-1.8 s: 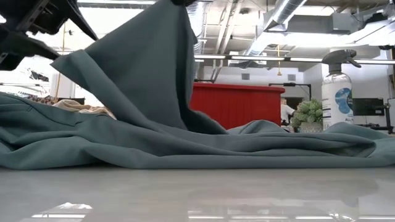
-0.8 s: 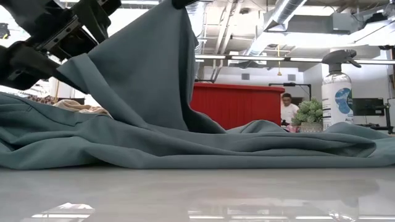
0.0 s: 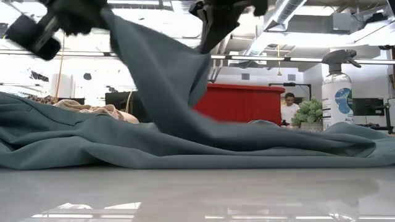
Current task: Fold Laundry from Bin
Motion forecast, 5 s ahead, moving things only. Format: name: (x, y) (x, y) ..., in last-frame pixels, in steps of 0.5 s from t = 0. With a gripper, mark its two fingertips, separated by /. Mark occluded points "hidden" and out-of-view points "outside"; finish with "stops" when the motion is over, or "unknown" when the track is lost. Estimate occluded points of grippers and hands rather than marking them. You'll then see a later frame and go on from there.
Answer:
teal-gray pants: (174, 120) (179, 121) (169, 120) (162, 120) (162, 120) (161, 120) (164, 118) (167, 117) (164, 117) (169, 115) (168, 118)
robot's left gripper: (128, 31)/(128, 31) outside outside (85, 8)/(85, 8) (84, 9)/(84, 9) (83, 8)/(83, 8) (83, 8)/(83, 8) (81, 6)/(81, 6) (87, 5)/(87, 5) outside outside
robot's right gripper: (202, 54)/(202, 54) (157, 24)/(157, 24) (162, 23)/(160, 24) (240, 70)/(223, 78) (229, 113)/(214, 113) (226, 134)/(211, 133) (218, 126)/(218, 126) (222, 109)/(217, 109) (247, 46)/(237, 56) (257, 81)/(244, 83) (277, 133)/(264, 130)

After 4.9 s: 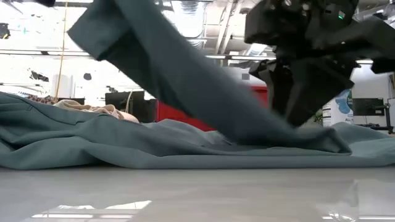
teal-gray pants: (173, 113) (166, 124) (163, 126) (158, 128) (155, 131) (148, 126) (152, 129) (154, 132) stops
robot's left gripper: outside (108, 24)/(108, 24) (123, 1)/(123, 1) outside outside outside outside (2, 43)/(32, 22) (61, 72)/(76, 58) (98, 100)/(86, 89) (94, 131)/(76, 121)
robot's right gripper: (282, 134)/(267, 131) (281, 152)/(268, 147) (287, 169)/(273, 162) (289, 171)/(274, 163) (291, 172)/(275, 164) (292, 174)/(276, 167) (293, 177)/(277, 170) (295, 186)/(279, 178) (291, 185)/(275, 177) stops

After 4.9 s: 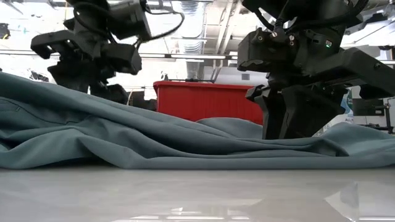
robot's left gripper: (96, 126)/(78, 116) (85, 130)/(74, 121) (68, 121)/(68, 120) (61, 87)/(61, 87) (46, 89)/(46, 88) (8, 102)/(5, 101) (41, 54)/(36, 50) (7, 57)/outside outside outside outside

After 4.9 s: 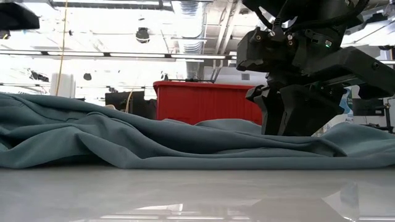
robot's left gripper: outside outside outside outside outside outside outside (105, 71)/(107, 67) (101, 98)/(103, 95) (111, 96)/(116, 94) (118, 94)/(123, 92)
robot's right gripper: (292, 185)/(276, 178) (293, 185)/(277, 178) (292, 185)/(276, 178) (292, 185)/(276, 178) (293, 185)/(277, 178) (293, 185)/(277, 178) (293, 185)/(277, 178) (262, 94)/(252, 98) (257, 121)/(256, 121) (270, 158)/(267, 156) (274, 143)/(272, 141)

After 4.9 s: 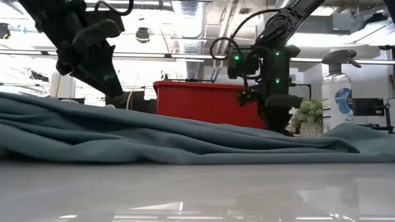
robot's left gripper: (116, 95)/(121, 94) (120, 94)/(127, 92) (116, 151)/(123, 151) (88, 162)/(93, 163) (120, 108)/(126, 106) (117, 105)/(123, 105) (74, 141)/(73, 145) (68, 148)/(65, 152) (69, 148)/(67, 152) (71, 148)/(69, 152) (75, 146)/(73, 150)
robot's right gripper: (275, 148)/(274, 147) (262, 105)/(262, 106) (246, 127)/(245, 128) (250, 149)/(249, 149) (248, 142)/(247, 142) (273, 112)/(272, 112) (337, 132)/(344, 130) (360, 132)/(368, 129) (363, 138)/(371, 136) (329, 118)/(331, 126) (356, 113)/(360, 112)

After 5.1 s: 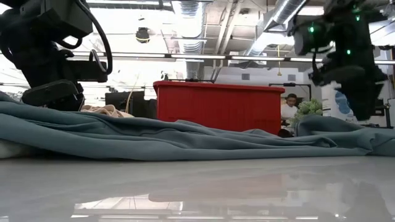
teal-gray pants: (156, 137) (155, 137) (155, 137) (162, 136) (174, 134) (188, 130) (188, 127) (173, 130) (166, 135) stops
robot's right gripper: (364, 120)/(369, 118) (377, 133)/(384, 130) outside outside (357, 123)/(357, 123) (322, 68)/(322, 68) outside (245, 11)/(243, 24) (242, 29)/(239, 40) (231, 89)/(237, 95) (230, 118)/(236, 120)

